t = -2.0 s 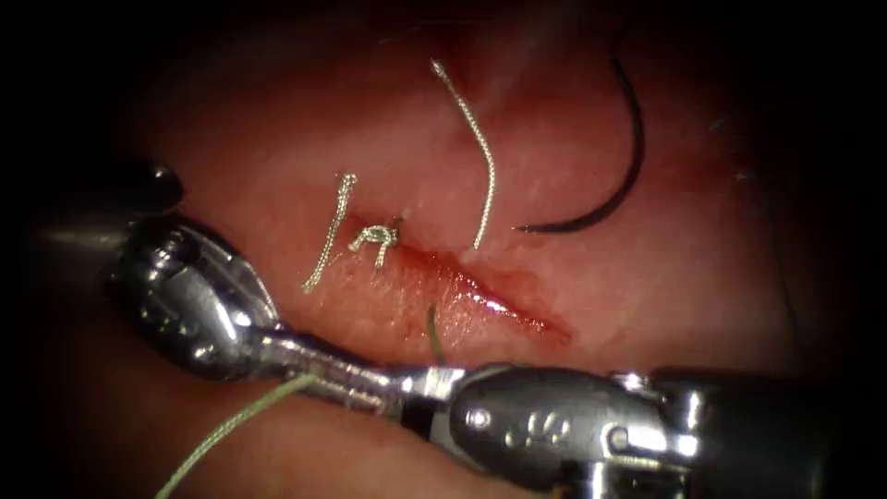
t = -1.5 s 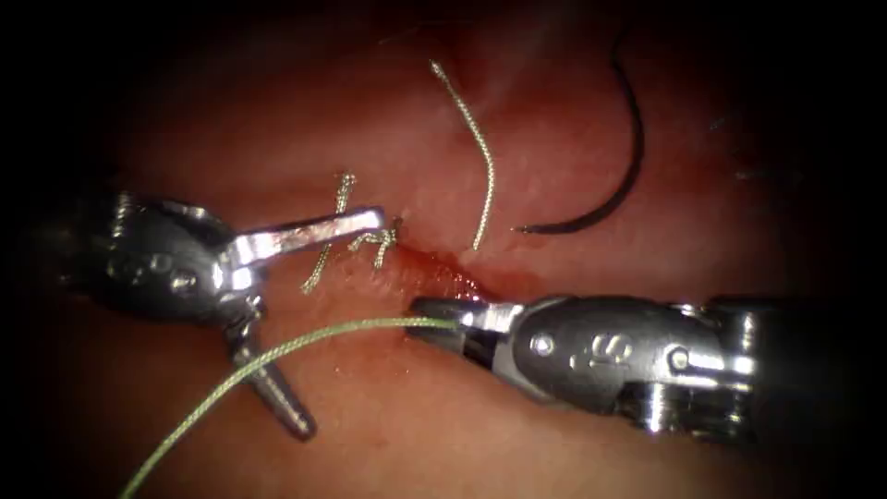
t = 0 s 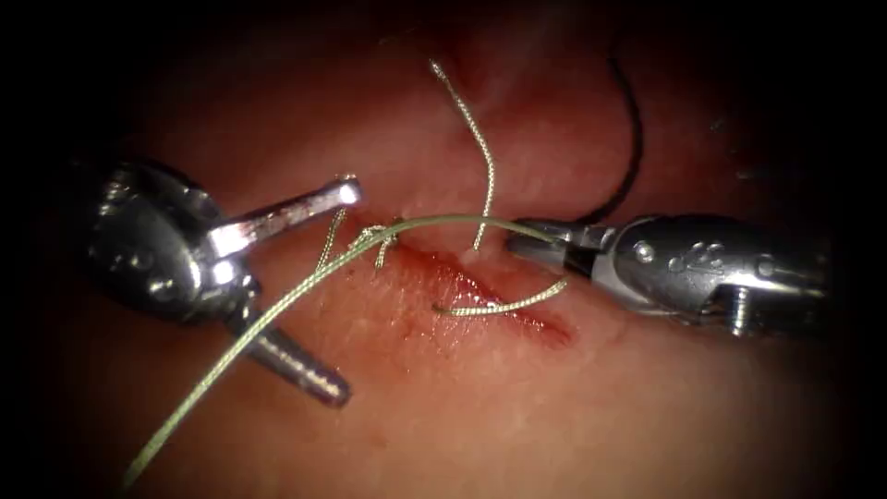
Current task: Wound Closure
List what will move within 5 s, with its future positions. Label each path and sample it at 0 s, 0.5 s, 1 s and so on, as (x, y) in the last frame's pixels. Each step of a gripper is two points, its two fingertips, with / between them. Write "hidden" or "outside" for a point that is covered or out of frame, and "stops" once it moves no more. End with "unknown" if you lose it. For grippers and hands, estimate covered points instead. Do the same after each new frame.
green suture thread: (402, 263) (409, 241) (417, 219) (423, 202) (423, 206) (423, 208) (398, 225) (371, 245) (365, 252) (377, 265) (399, 280)
left gripper: (356, 189)/(342, 398) (349, 170)/(340, 313) (341, 151)/(337, 227) (336, 138)/(336, 162) (340, 151)/(340, 174) (366, 147)/(366, 167) (396, 149)/(396, 167) (418, 166)/(418, 183) (427, 198)/(427, 215) (439, 262)/(438, 280) (476, 305)/(475, 327)
right gripper: (510, 227)/(506, 244) (521, 229)/(512, 277) (532, 230)/(518, 310) (544, 220)/(528, 315) (563, 164)/(556, 205) (509, 182)/(506, 199) (449, 224)/(446, 240) (417, 242)/(415, 258) (401, 218)/(393, 269) (407, 164)/(387, 262) (404, 158)/(376, 247)

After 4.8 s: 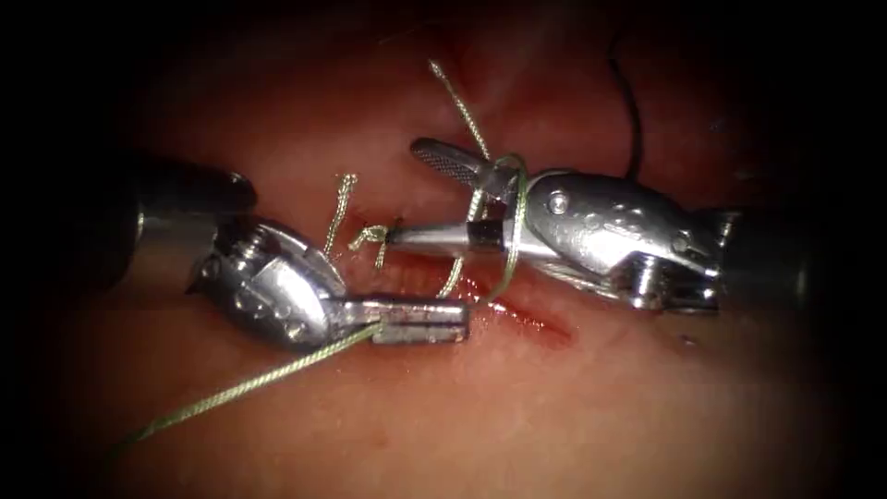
green suture thread: (402, 277) (395, 284) (367, 201) (333, 227) (317, 247) (329, 256) (342, 266) (363, 283) (378, 295) stops
left gripper: (468, 313)/(467, 333) (488, 292)/(486, 317) (463, 118)/(464, 141) (453, 119)/(454, 138) (443, 133)/(443, 149) (431, 167)/(430, 184) (419, 201)/(418, 218) (443, 243)/(441, 261) (476, 274)/(474, 292) (486, 281)/(485, 297) (488, 277)/(486, 292)
right gripper: (413, 146)/(387, 238) (389, 176)/(360, 259) (346, 200)/(317, 284) (340, 204)/(310, 289) (353, 204)/(322, 289) (394, 199)/(360, 279) (434, 193)/(399, 269) (481, 197)/(441, 257) (511, 196)/(466, 236) (497, 193)/(464, 218) (464, 194)/(453, 205)

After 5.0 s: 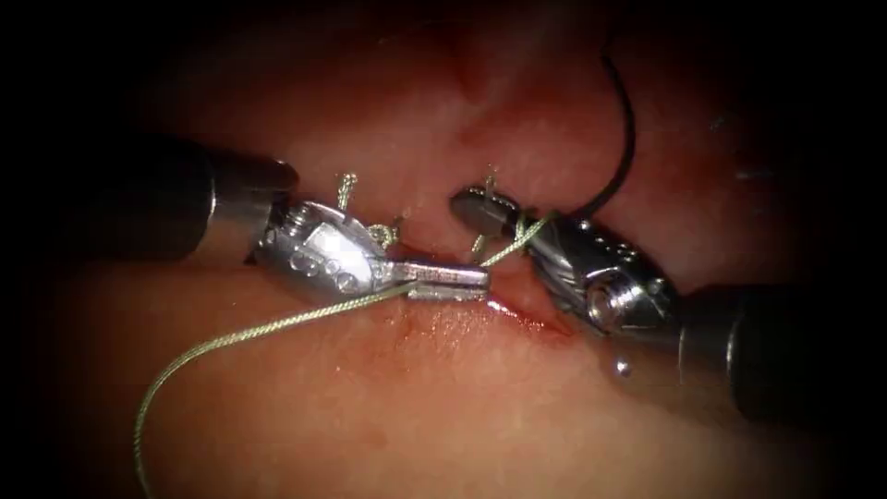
green suture thread: (381, 298) (326, 263) (343, 258) (370, 238) (394, 237) (405, 246) (403, 249) (376, 245) (369, 234) (381, 238) (378, 261)
left gripper: (488, 277)/(486, 292) (430, 166)/(430, 184) (502, 43)/(502, 57) outside outside outside outside outside (449, 54)/(449, 72) (408, 141)/(408, 162) (378, 202)/(379, 222)
right gripper: (464, 194)/(453, 205) (464, 202)/(452, 218) (438, 235)/(425, 249) (395, 312)/(381, 326) (369, 350)/(354, 364) (355, 357)/(340, 372) (349, 371)/(335, 393) (383, 402)/(368, 459) (439, 383)/(416, 473) (438, 289)/(421, 341) (370, 218)/(364, 233)

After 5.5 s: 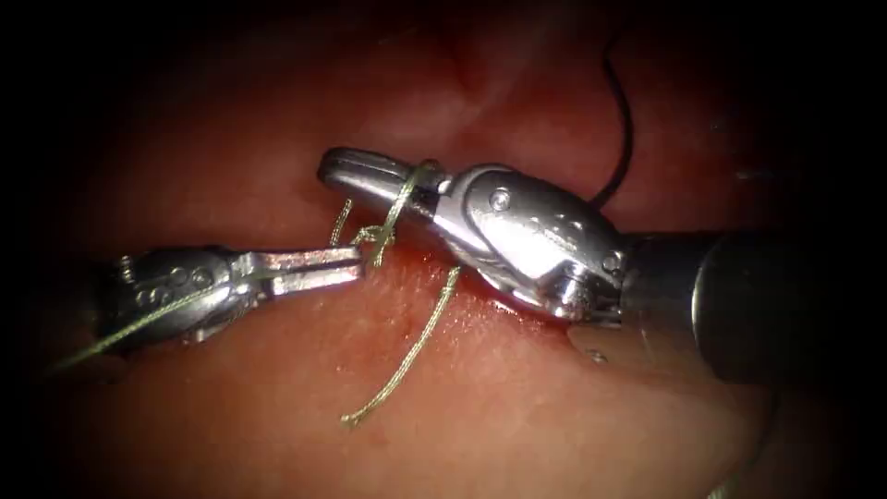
green suture thread: (374, 277) (369, 297) (362, 315) (362, 325) (368, 318) (373, 301) (402, 312) (416, 319) (420, 319) (418, 312) (410, 300)
left gripper: (360, 254)/(363, 272) (381, 246)/(383, 263) (379, 253)/(380, 271) (378, 256)/(379, 274) (371, 265)/(372, 282) (347, 292)/(347, 310) (289, 396)/(290, 414) outside outside outside (208, 419)/(209, 442)
right gripper: (326, 155)/(320, 172) (313, 250)/(313, 267) (325, 321)/(371, 384) (321, 401)/(373, 458) (355, 411)/(367, 427) (418, 296)/(430, 310) (465, 220)/(474, 235) (471, 187)/(477, 201) (457, 182)/(462, 196) (505, 150)/(509, 189) (592, 97)/(594, 176)

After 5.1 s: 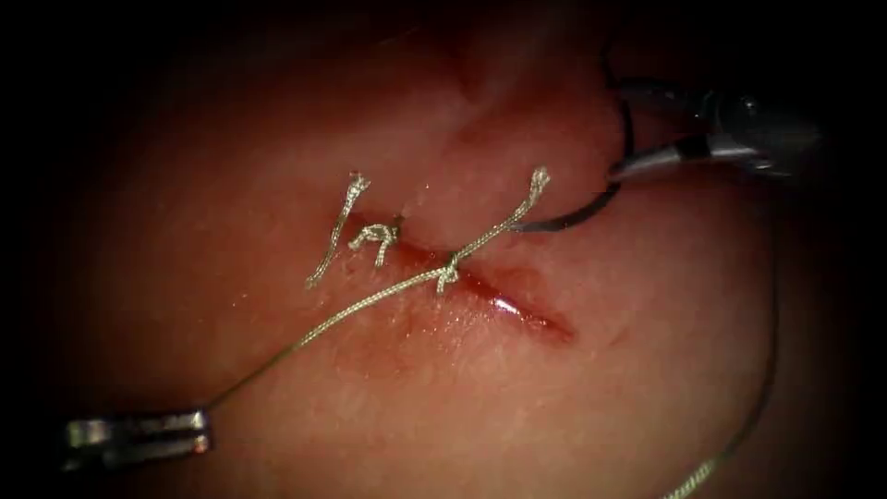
green suture thread: (409, 298) (378, 272) (355, 246) (365, 203) (340, 222) (360, 248) (360, 271) (360, 277) (374, 284) (388, 263) (382, 252)
left gripper: (208, 419)/(209, 442) (281, 260)/(283, 286) (378, 158)/(382, 185) (450, 80)/(451, 104) (488, 98)/(488, 117) (497, 166)/(496, 183) (457, 220)/(457, 238) (457, 248)/(456, 265) (474, 261)/(473, 279) (437, 220)/(435, 240) (394, 208)/(394, 228)
right gripper: (610, 86)/(611, 173) (459, 122)/(449, 209) (316, 142)/(301, 222) (264, 194)/(249, 281) (314, 225)/(297, 312) (403, 234)/(389, 282) (454, 208)/(437, 239) (495, 200)/(475, 216) (499, 209)/(467, 222) (524, 204)/(480, 249) (621, 159)/(589, 231)

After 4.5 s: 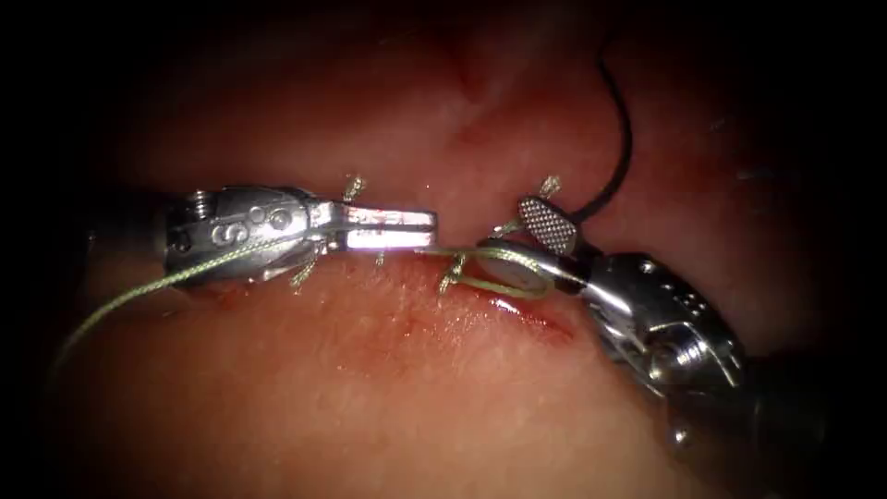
green suture thread: (388, 263) (382, 252) (386, 254) (388, 252) (388, 249) (377, 255) (352, 256) (342, 256) (363, 256) (371, 256) (388, 256)
left gripper: (437, 220)/(435, 240) (394, 208)/(394, 228) (393, 208)/(393, 230) (398, 213)/(398, 236) (401, 217)/(401, 241) (350, 169)/(340, 344) (317, 173)/(318, 279) (299, 186)/(302, 228) (294, 163)/(297, 186) (316, 138)/(319, 161) (371, 104)/(374, 123)
right gripper: (524, 204)/(480, 249) (621, 159)/(589, 231) (517, 225)/(486, 326) (447, 243)/(431, 302) (440, 236)/(433, 259) (481, 224)/(476, 244) (499, 219)/(493, 238) (503, 236)/(498, 255) (561, 202)/(542, 280) (585, 174)/(578, 196) (445, 216)/(439, 233)

